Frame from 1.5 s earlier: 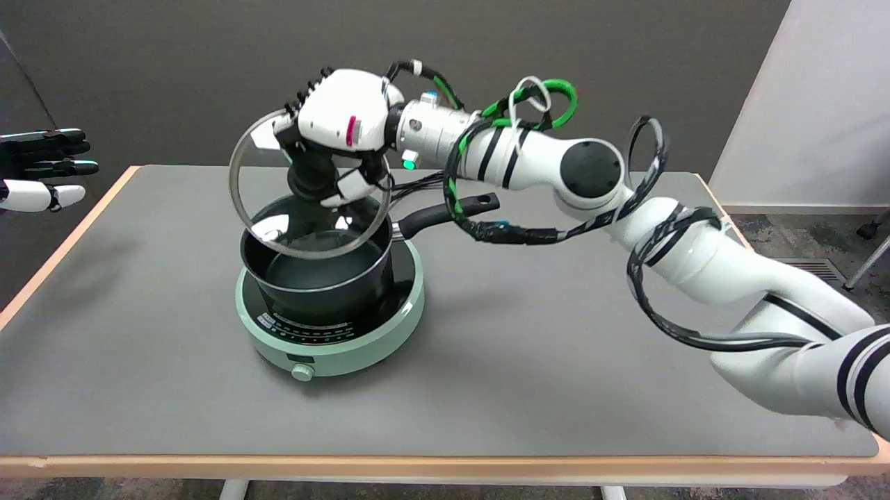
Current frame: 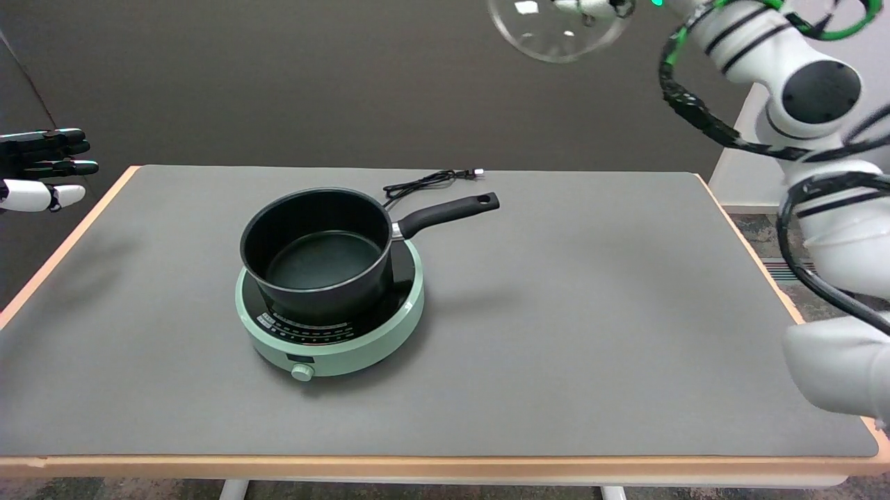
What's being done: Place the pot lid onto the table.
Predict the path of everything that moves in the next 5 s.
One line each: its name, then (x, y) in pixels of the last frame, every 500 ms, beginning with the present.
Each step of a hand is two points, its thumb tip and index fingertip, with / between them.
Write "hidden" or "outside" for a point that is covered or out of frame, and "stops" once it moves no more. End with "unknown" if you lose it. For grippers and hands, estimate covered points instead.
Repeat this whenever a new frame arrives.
glass pot lid with black knob: (558, 4) (589, 66) (621, 128) (647, 186) (647, 220) (633, 234) (612, 228) (587, 221) (569, 225) stops
right robot hand: outside outside outside (644, 196)/(641, 169) (644, 227)/(640, 202) (630, 239)/(628, 214) (612, 233)/(608, 209) (588, 226)/(584, 203) (576, 224)/(559, 199) (573, 221)/(552, 179) (570, 204)/(549, 149)

